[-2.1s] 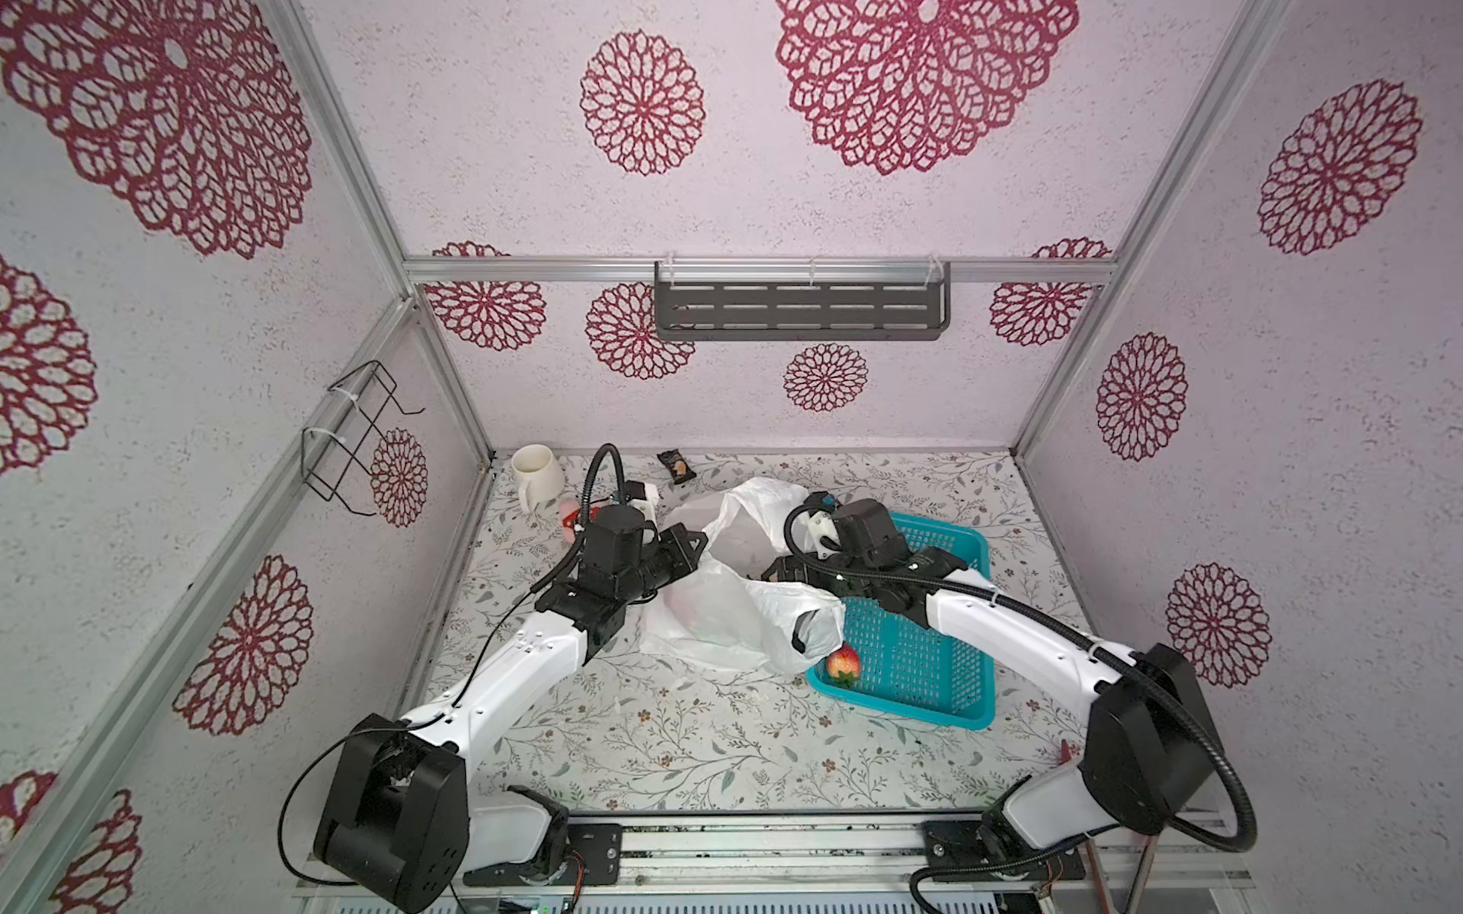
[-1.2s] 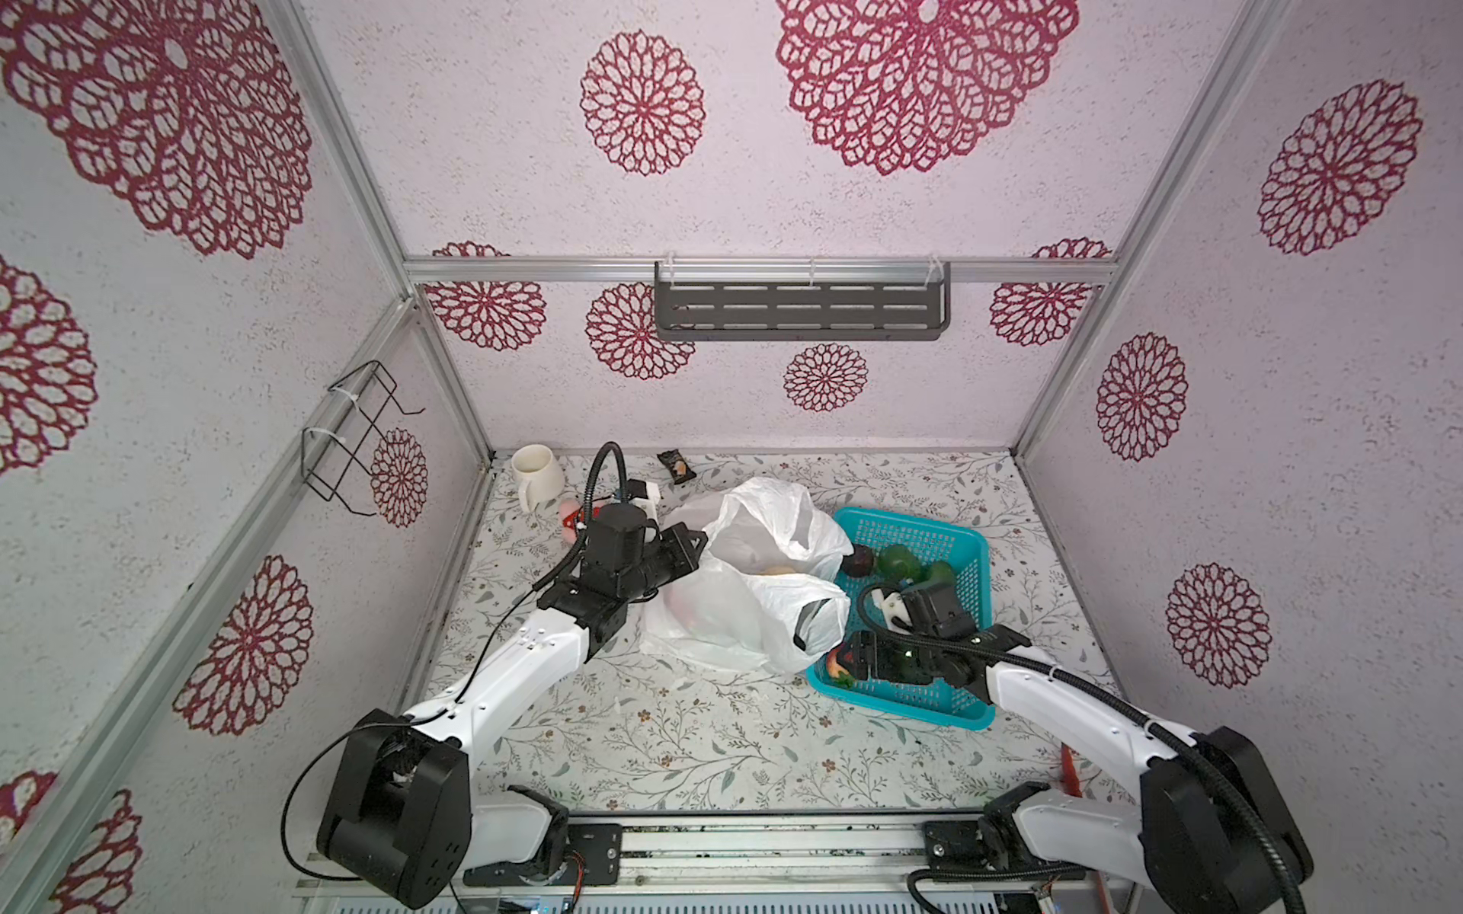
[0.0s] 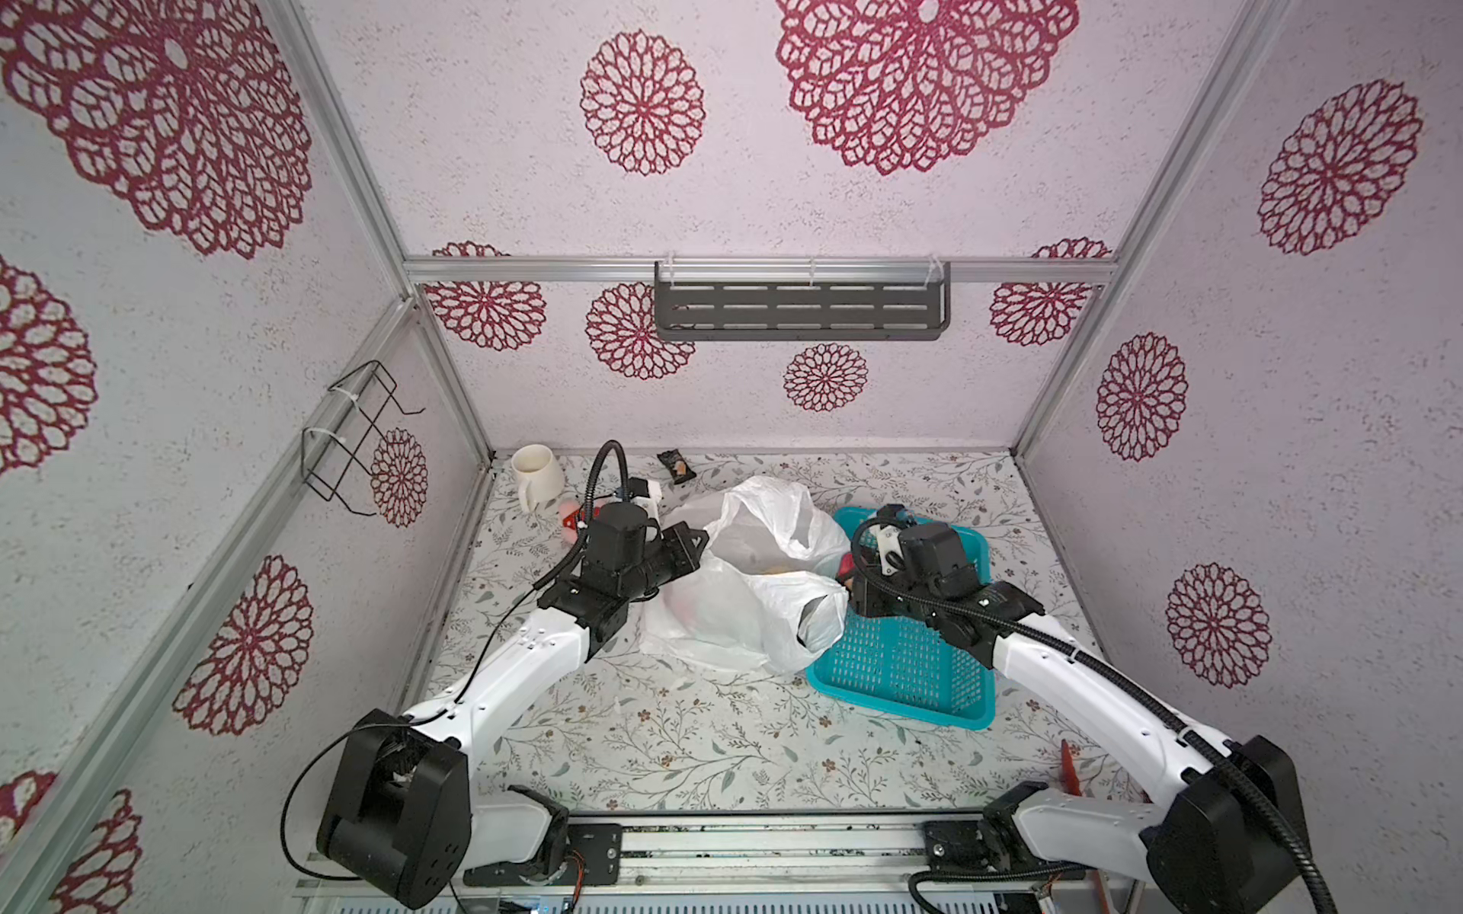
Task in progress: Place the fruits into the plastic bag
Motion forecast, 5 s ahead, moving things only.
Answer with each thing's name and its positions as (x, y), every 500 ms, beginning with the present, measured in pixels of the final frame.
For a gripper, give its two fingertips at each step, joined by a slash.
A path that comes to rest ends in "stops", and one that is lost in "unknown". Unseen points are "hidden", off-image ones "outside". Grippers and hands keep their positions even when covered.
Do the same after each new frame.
red and yellow fruit: (853, 567) (776, 588) hidden hidden hidden hidden hidden hidden hidden hidden hidden
robot's right gripper: (840, 583)/(865, 582) (769, 589)/(790, 582) (744, 641)/(767, 629) (769, 585)/(818, 567) (885, 553)/(938, 570) (883, 553)/(928, 567) (889, 560)/(926, 569) (847, 544)/(876, 547) (758, 586)/(782, 584) (716, 599)/(753, 587) (749, 572)/(788, 550)

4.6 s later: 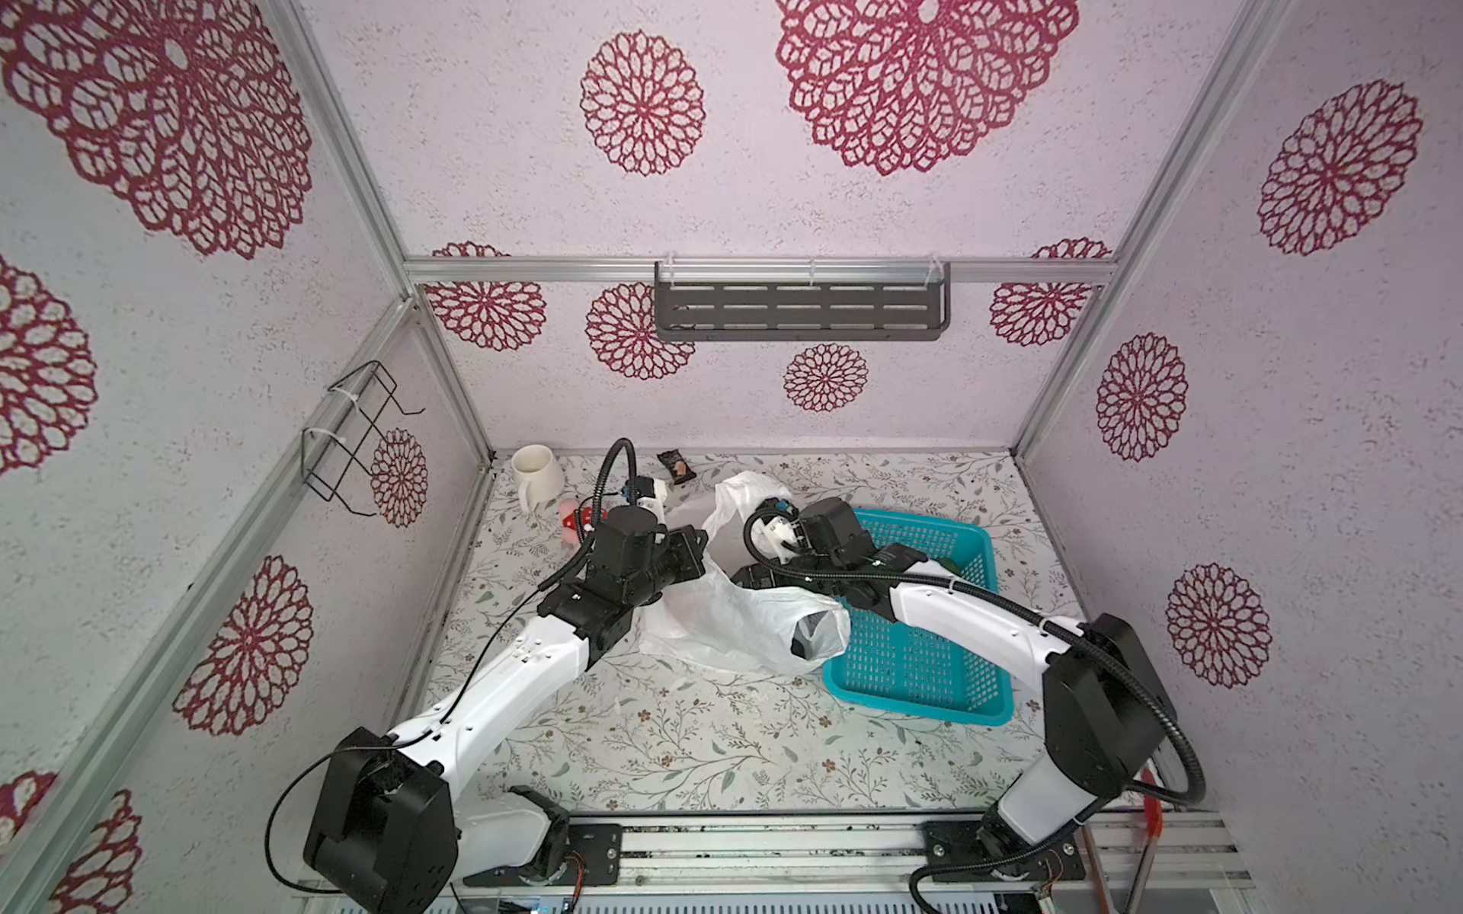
green lime: (944, 580) hidden (944, 580) (938, 579) (918, 569) (903, 546) (759, 587) (741, 578) (737, 550) stops
robot's right gripper: (720, 594)/(759, 581) (766, 562)/(806, 540) (889, 531)/(945, 545) (912, 561)/(964, 577) (912, 572)/(941, 580) (889, 545)/(915, 551) (751, 601)/(767, 595) (730, 588)/(751, 581) (741, 534)/(783, 526) (772, 547)/(810, 532) (872, 529)/(919, 546)

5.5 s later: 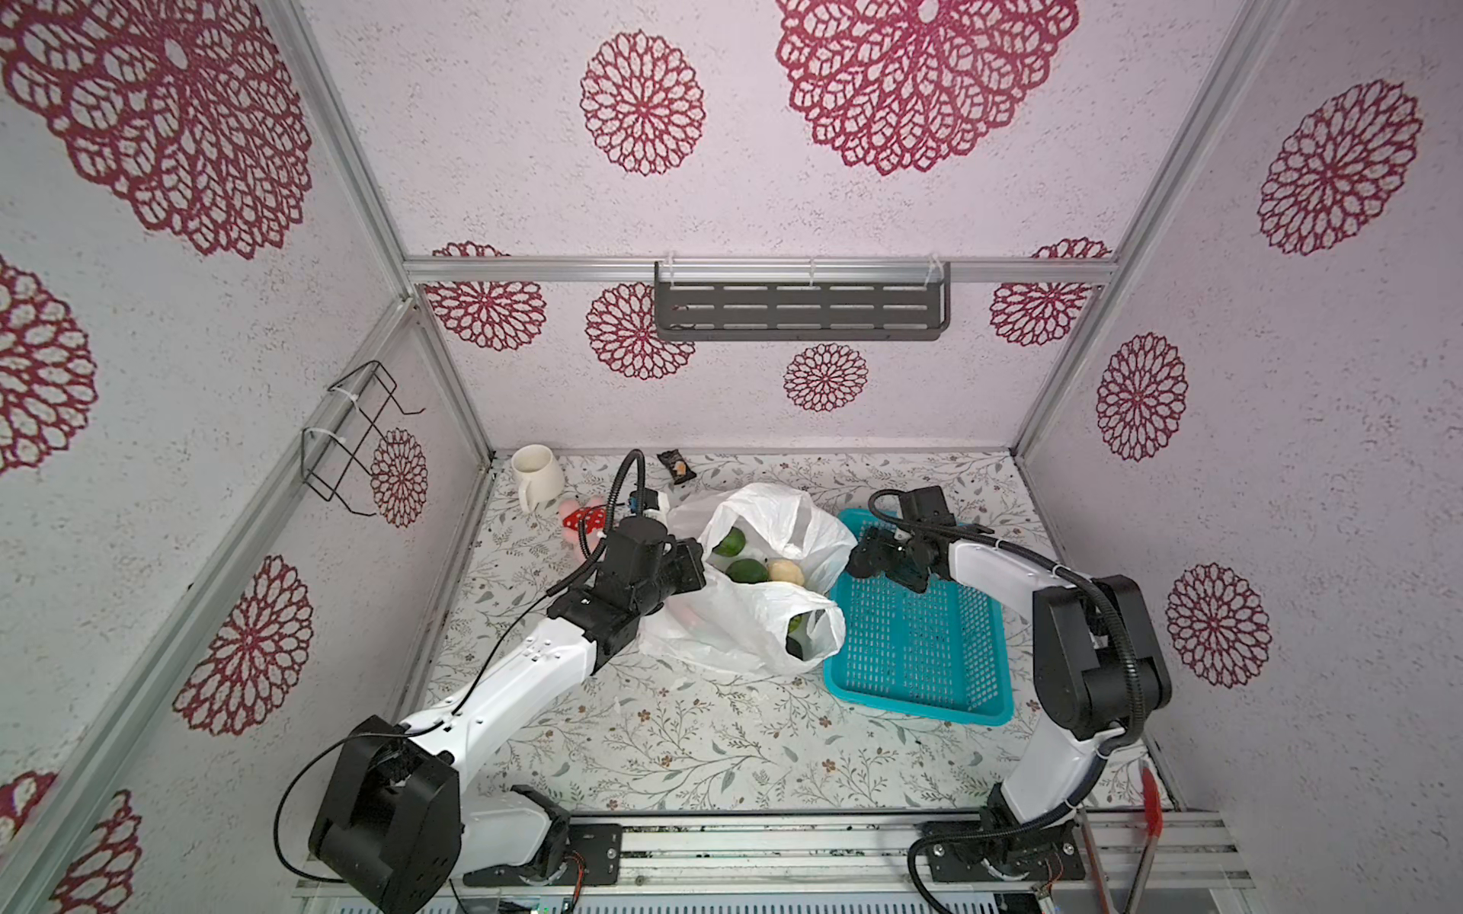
white plastic bag: (741, 583) (741, 583) (741, 583) (738, 583) (733, 585) (727, 589) (725, 592) (726, 588) (738, 558) (756, 556) (765, 570)
dark purple fruit: (862, 560) (867, 565) (863, 558) (793, 583) hidden hidden hidden hidden hidden hidden hidden
robot's left gripper: (700, 549)/(701, 549) (699, 549)/(700, 549) (700, 549)/(700, 549) (700, 549)/(701, 549) (667, 547)/(668, 547) (638, 551)/(639, 550) (636, 552)/(638, 552) (636, 553)/(637, 552) (647, 548)/(648, 547) (689, 514)/(690, 514) (702, 534)/(711, 530)
robot's right gripper: (856, 554)/(894, 573) (857, 550)/(881, 560) (864, 549)/(886, 558) (772, 585)/(790, 584) (718, 566)/(752, 565) (759, 562)/(795, 546) (775, 577)/(821, 561) (764, 561)/(787, 551) (771, 498)/(772, 497) (791, 476)/(792, 475) (817, 510)/(826, 511)

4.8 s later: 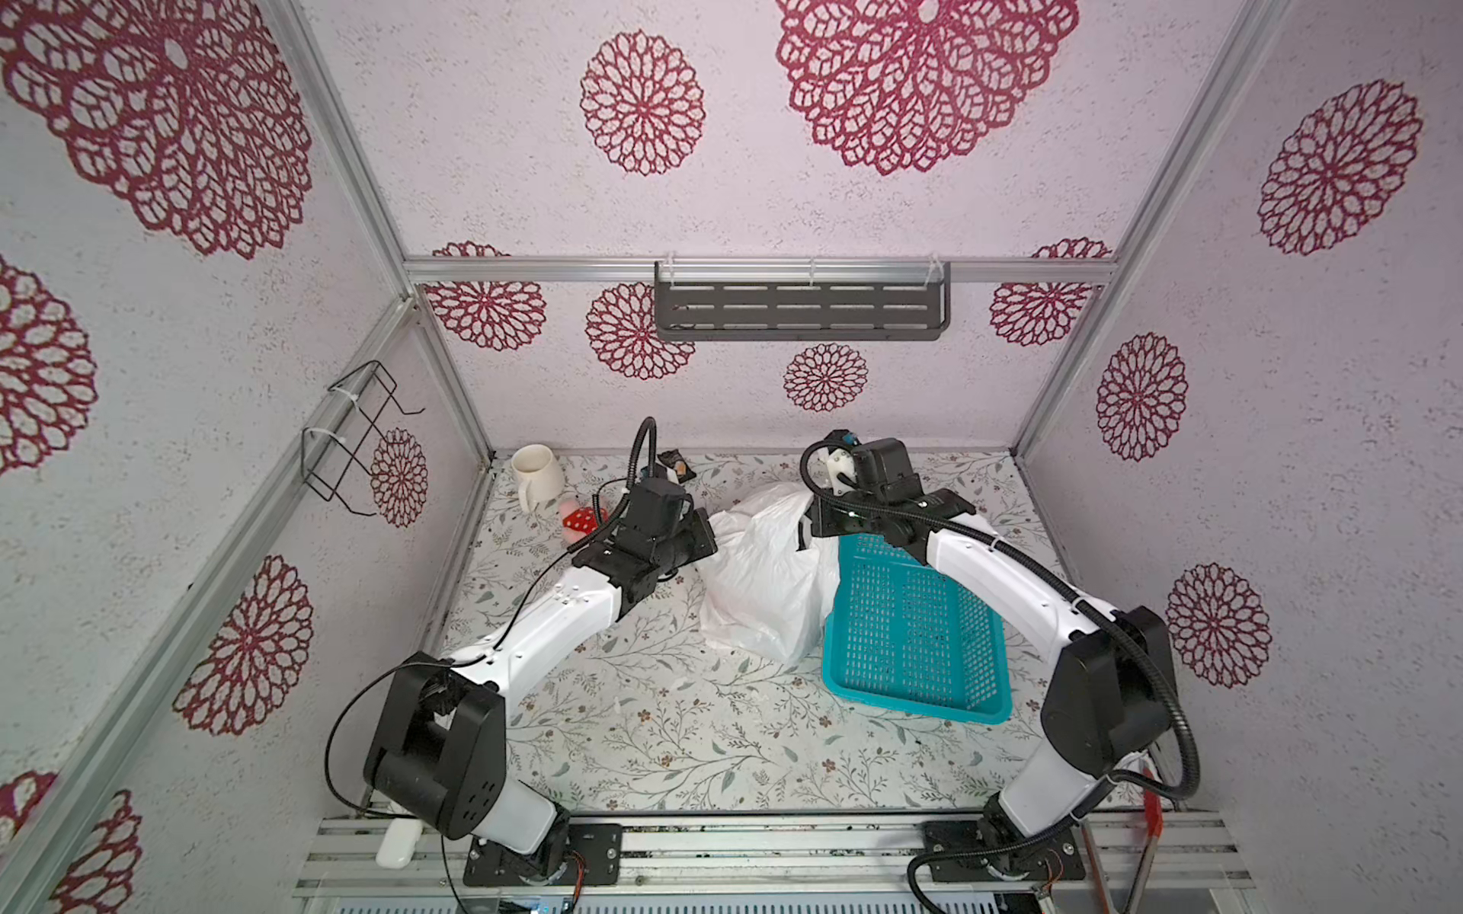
robot's left gripper: (707, 528)/(708, 528) (680, 522)/(728, 502) (597, 506)/(651, 475) (477, 614)/(531, 571) (477, 591)/(530, 555) (477, 583)/(533, 552) (478, 629)/(533, 597) (482, 581)/(539, 555) (503, 578)/(560, 562) stops
robot's right gripper: (807, 508)/(808, 508) (806, 518)/(841, 519) (828, 545)/(873, 533) (982, 566)/(1049, 589) (1001, 589)/(1061, 621) (960, 560)/(1019, 573) (952, 558)/(1011, 567) stops

